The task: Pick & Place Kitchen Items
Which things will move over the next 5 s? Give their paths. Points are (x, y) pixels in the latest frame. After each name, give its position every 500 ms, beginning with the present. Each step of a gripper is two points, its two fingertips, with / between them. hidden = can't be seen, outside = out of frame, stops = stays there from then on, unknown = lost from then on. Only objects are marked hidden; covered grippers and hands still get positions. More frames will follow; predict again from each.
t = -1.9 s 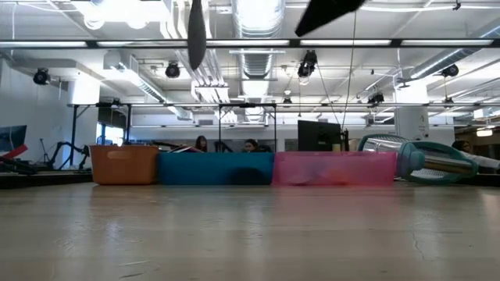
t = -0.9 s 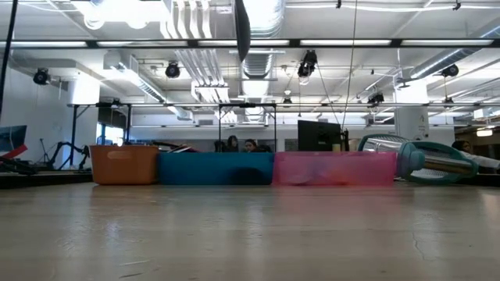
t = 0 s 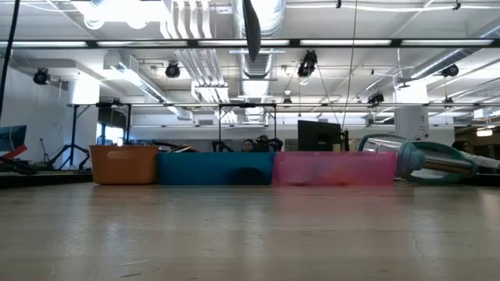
grey serving spoon: (249, 8) (271, 8) (332, 28) (355, 59) (356, 71) (342, 71) (344, 71) (324, 70) (273, 68) (223, 66) (205, 87)
robot's left gripper: outside outside outside/(210, 5) outside/(196, 20) outside/(219, 35) (254, 27)/(237, 63) (247, 45)/(244, 52) (248, 44)/(245, 51) (204, 65)/(200, 70) (174, 79)/(173, 80) (174, 111)/(174, 111)
robot's right gripper: outside outside (298, 30)/(298, 32) (337, 33)/(335, 38) (332, 87)/(331, 90) (323, 79)/(322, 83) (317, 79)/(316, 82) (317, 77)/(316, 81) (353, 74)/(348, 95) (354, 68)/(350, 81) (372, 91)/(366, 101)

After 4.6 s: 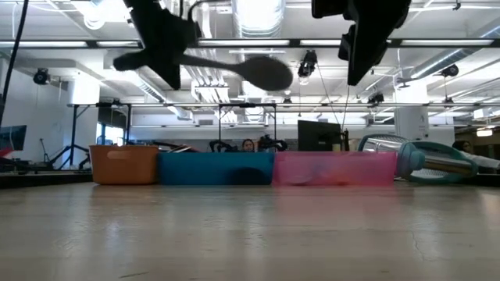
grey serving spoon: (212, 66) (204, 92) (195, 118) (186, 144) (192, 153) stops
robot's left gripper: (176, 86)/(175, 87) (176, 116)/(175, 116) (174, 140)/(173, 140) (177, 149)/(173, 151) (196, 97)/(195, 98) (184, 6)/(184, 6) (135, 41)/(134, 40) (124, 109)/(121, 109) (122, 114)/(119, 114) stops
robot's right gripper: (354, 70)/(350, 83) (377, 94)/(370, 103) (369, 105)/(362, 112) (380, 112)/(374, 117) (358, 94)/(355, 99) (344, 19)/(344, 19) (393, 28)/(393, 28) (407, 98)/(407, 98) (415, 121)/(415, 121) stops

